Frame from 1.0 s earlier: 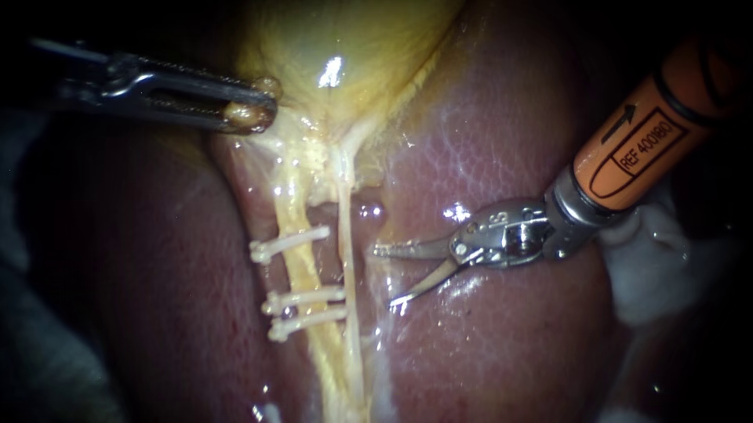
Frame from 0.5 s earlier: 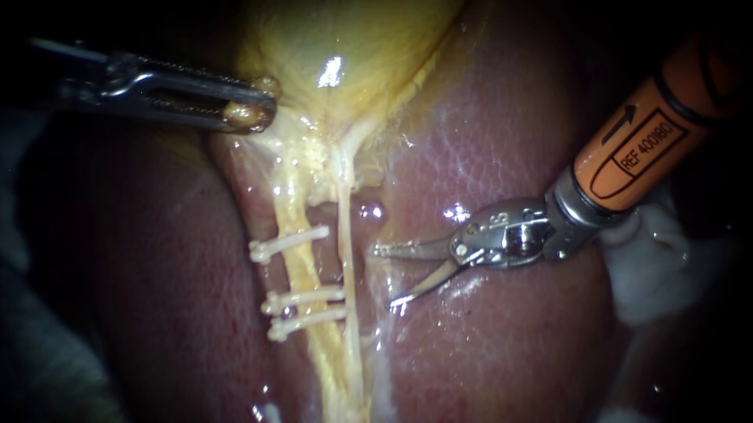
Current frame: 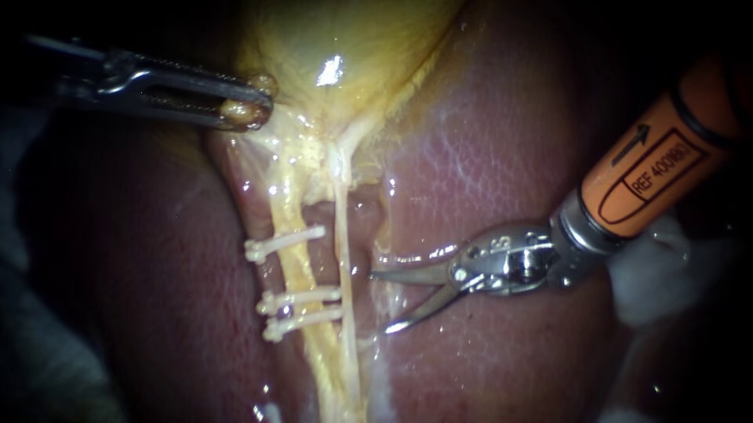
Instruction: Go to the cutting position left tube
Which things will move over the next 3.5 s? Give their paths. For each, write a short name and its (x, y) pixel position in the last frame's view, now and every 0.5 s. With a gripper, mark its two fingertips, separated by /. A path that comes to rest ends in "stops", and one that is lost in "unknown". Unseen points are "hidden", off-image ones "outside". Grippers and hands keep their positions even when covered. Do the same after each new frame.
yellowish tube with three white clips: (299, 278) (299, 278) (299, 278) (299, 278) (299, 278) (296, 279) (288, 281) (282, 282)
right gripper: (369, 275)/(381, 334) (349, 266)/(359, 326) (328, 257)/(336, 318) (309, 259)/(308, 317) (291, 264)/(279, 318) (257, 268)/(249, 322) (216, 270)/(224, 329) (205, 273)/(213, 334)

